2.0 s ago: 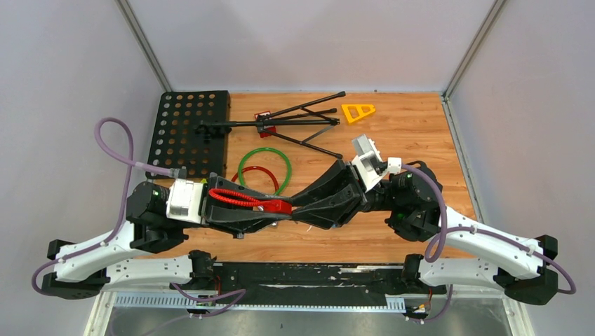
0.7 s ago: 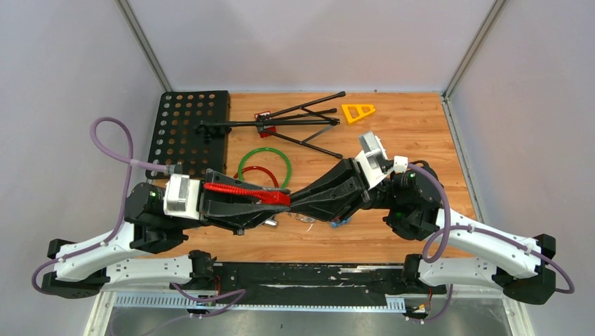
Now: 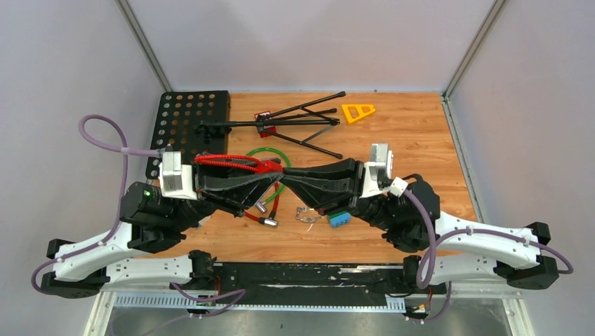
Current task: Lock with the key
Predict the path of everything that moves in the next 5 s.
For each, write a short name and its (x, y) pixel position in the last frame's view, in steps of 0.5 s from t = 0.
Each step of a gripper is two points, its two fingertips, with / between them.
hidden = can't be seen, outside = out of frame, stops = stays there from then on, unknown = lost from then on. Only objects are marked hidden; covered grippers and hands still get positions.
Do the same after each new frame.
red cable padlock: (243, 163) (244, 151) (250, 157) (255, 161) (257, 162) (257, 162) (259, 175) (267, 194) (269, 209) (269, 191) (272, 188)
small silver padlock keys: hidden (283, 168) (285, 176) (286, 180) (287, 181) hidden hidden hidden (308, 223) (305, 208) (306, 202)
robot's left gripper: (284, 162)/(286, 170) (283, 155)/(286, 162) (287, 163)/(290, 170) (288, 165)/(291, 172) (290, 167)/(292, 174) (292, 169)/(294, 176) (295, 180)/(296, 188) (306, 201)/(305, 210) (305, 216)/(302, 226) (304, 195)/(304, 204) (307, 192)/(307, 201)
robot's right gripper: (277, 176)/(278, 172) (274, 172)/(275, 170) (274, 185)/(281, 174) (269, 195)/(282, 175) (275, 190)/(283, 178) (278, 182)/(281, 179) (283, 189)/(285, 185) (297, 207)/(298, 203) (304, 227)/(306, 198) (287, 217)/(291, 193) (289, 204)/(293, 185)

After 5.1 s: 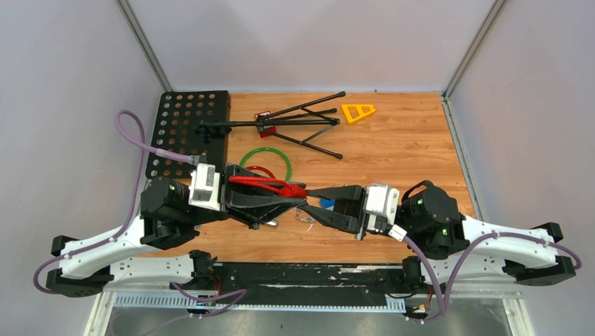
red cable padlock: (272, 187) (271, 196) (269, 208) (268, 202) (272, 191) (284, 195) (296, 200) (300, 202) (303, 204) (312, 201) (314, 201)
small silver padlock keys: (306, 201) (307, 207) (308, 219) (305, 215) (304, 208) hidden hidden hidden hidden hidden hidden
robot's left gripper: (306, 191)/(306, 199) (306, 196)/(306, 205) (305, 215)/(304, 224) (301, 205)/(300, 214) (306, 193)/(306, 202) (322, 206)/(323, 214) (324, 209)/(324, 217) (322, 207)/(322, 215) (324, 203)/(325, 221) (325, 202)/(324, 226) (328, 204)/(328, 223)
robot's right gripper: (290, 200)/(293, 190) (289, 204)/(290, 199) (293, 229)/(292, 210) (301, 227)/(302, 202) (302, 201)/(308, 176) (308, 201)/(315, 168) (300, 198)/(300, 195) (300, 199)/(300, 196) (301, 202)/(301, 199) (311, 195)/(312, 192) (313, 195)/(313, 192)

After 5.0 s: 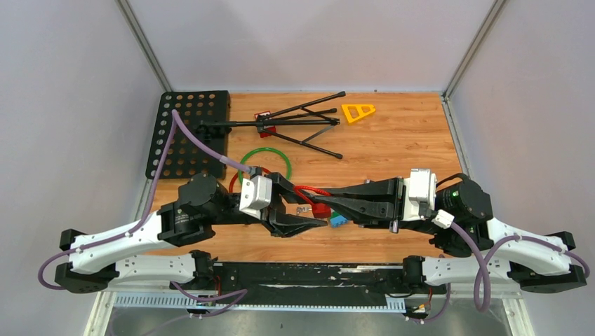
red cable padlock: (314, 201) (314, 199) (311, 199) (310, 199) (305, 201) (288, 195) (263, 182) (239, 170) (231, 176) (229, 184) (239, 191)
small silver padlock keys: hidden hidden hidden hidden hidden hidden hidden (272, 180) (272, 189) (274, 193) (283, 196)
robot's left gripper: (328, 204)/(328, 223) (329, 212)/(329, 212) (326, 208)/(326, 211) (325, 207)/(325, 211) (324, 208)/(325, 213) (322, 211)/(322, 216) (315, 208)/(316, 212) (275, 171)/(276, 175) (270, 178)/(271, 183) (262, 182)/(262, 188) (273, 186)/(274, 192)
robot's right gripper: (313, 195)/(313, 192) (313, 195)/(313, 192) (320, 214)/(325, 185) (316, 211)/(319, 191) (310, 202)/(310, 199) (307, 209)/(307, 206) (304, 207)/(305, 201) (302, 206)/(309, 184) (291, 174)/(294, 157) (288, 168)/(280, 163) (286, 172)/(275, 169)

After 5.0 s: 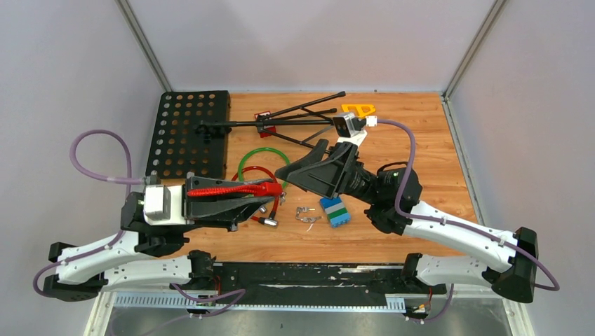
red cable padlock: (240, 191) (238, 197) (234, 205) (232, 206) (232, 203) (241, 181) (243, 166) (237, 160) (233, 157) (240, 161) (239, 161)
small silver padlock keys: (284, 196) (284, 198) (282, 199) (282, 199) (283, 199) hidden hidden hidden (278, 167) (283, 171) (282, 173)
robot's left gripper: (276, 188)/(277, 193) (276, 189)/(277, 195) (274, 195)/(275, 201) (272, 194)/(273, 200) (271, 190)/(272, 196) (276, 170)/(278, 176) (276, 159)/(277, 164) (276, 161)/(278, 166) (268, 156)/(270, 160) (275, 161)/(276, 165) (275, 161)/(276, 165)
robot's right gripper: (286, 173)/(275, 169) (287, 179)/(275, 175) (277, 183)/(268, 180) (280, 188)/(271, 185) (272, 187)/(271, 186) (280, 172)/(279, 170) (280, 171)/(281, 169) (280, 177)/(282, 174) (297, 191)/(307, 169) (269, 191)/(276, 178) (277, 181)/(286, 172)

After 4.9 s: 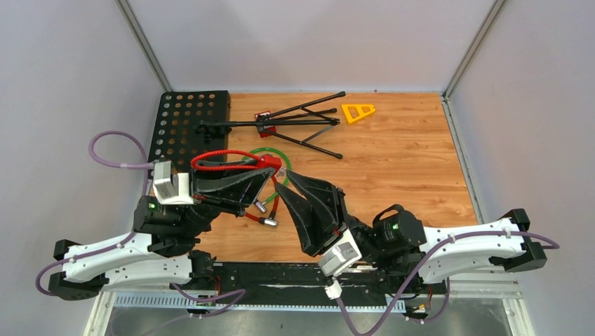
red cable padlock: (239, 161) (241, 161) (243, 161) (242, 159) (248, 167) (256, 179) (253, 198) (246, 214) (250, 210) (255, 205) (262, 199)
small silver padlock keys: (283, 173) (281, 173) hidden hidden hidden (303, 189) (298, 209) (292, 233) (294, 222) hidden hidden
robot's left gripper: (275, 161)/(276, 165) (275, 162)/(276, 166) (279, 164)/(280, 168) (278, 162)/(279, 167) (285, 177)/(285, 182) (294, 186)/(294, 192) (293, 192)/(293, 198) (288, 220)/(286, 227) (286, 213)/(285, 219) (297, 203)/(296, 209) (297, 200)/(297, 206)
robot's right gripper: (275, 185)/(284, 174) (274, 178)/(280, 172) (277, 174)/(280, 170) (278, 168)/(279, 166) (285, 178)/(286, 176) (293, 184)/(293, 181) (299, 189)/(299, 187) (304, 181)/(304, 176) (305, 206)/(303, 180) (300, 211)/(296, 183) (293, 205)/(291, 187)

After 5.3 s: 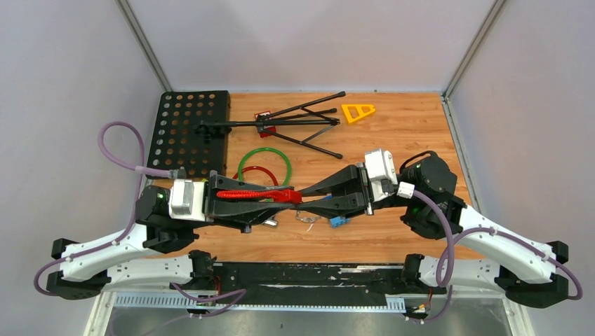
red cable padlock: (265, 196) (255, 168) (244, 139) (239, 134) (228, 127) (220, 109) (219, 121) (211, 124) (215, 124) (227, 137) (239, 154)
small silver padlock keys: hidden hidden hidden hidden hidden hidden (264, 140) (255, 140) (260, 144) (273, 159) (285, 176)
robot's left gripper: (295, 197)/(295, 203) (292, 178)/(293, 184) (276, 143)/(278, 147) (272, 142)/(274, 145) (262, 139)/(263, 141) (253, 115)/(253, 113) (246, 127)/(246, 125) (244, 131)/(245, 129) (249, 128)/(250, 129) (270, 149)/(271, 153) (278, 162)/(278, 167)
robot's right gripper: (289, 201)/(288, 193) (286, 183)/(287, 175) (272, 143)/(274, 142) (273, 143)/(274, 142) (266, 140)/(268, 140) (265, 110)/(267, 109) (268, 117)/(270, 117) (314, 115)/(325, 115) (353, 94)/(372, 83) (288, 169)/(291, 151) (315, 164)/(315, 146)

